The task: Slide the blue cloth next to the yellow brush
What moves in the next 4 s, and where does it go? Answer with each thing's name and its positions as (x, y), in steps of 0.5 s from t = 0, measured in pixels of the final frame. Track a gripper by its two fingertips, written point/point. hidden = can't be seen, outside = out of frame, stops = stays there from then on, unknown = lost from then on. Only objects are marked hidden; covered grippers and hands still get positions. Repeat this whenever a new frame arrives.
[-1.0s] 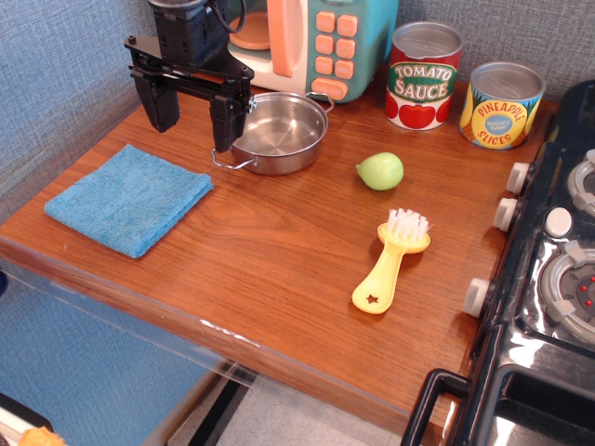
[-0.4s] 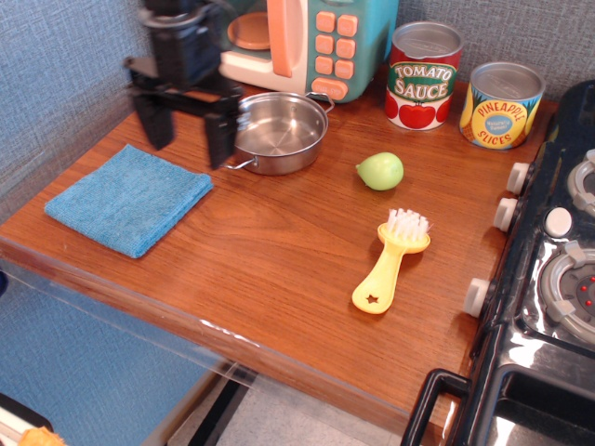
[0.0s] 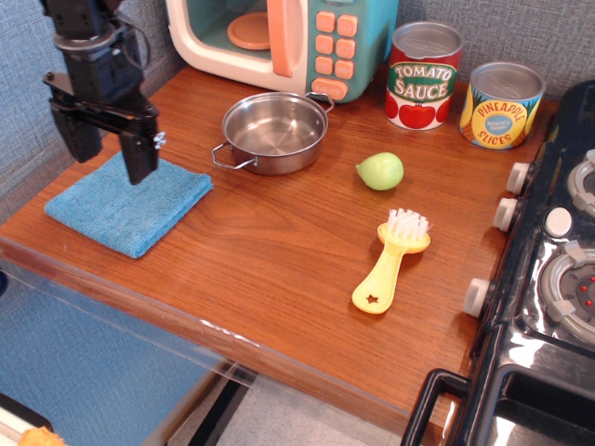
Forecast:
blue cloth: (130, 199) (130, 199) (129, 199) (129, 197) (129, 197) (158, 225) (213, 264) (237, 275) (260, 285)
black robot gripper: (86, 161)/(138, 183) (100, 180)/(144, 199) (100, 192)/(141, 216) (100, 193)/(143, 213) (100, 193)/(144, 214) (129, 214)/(177, 241) (181, 256)/(236, 279) (194, 233)/(256, 256) (207, 210)/(275, 234)

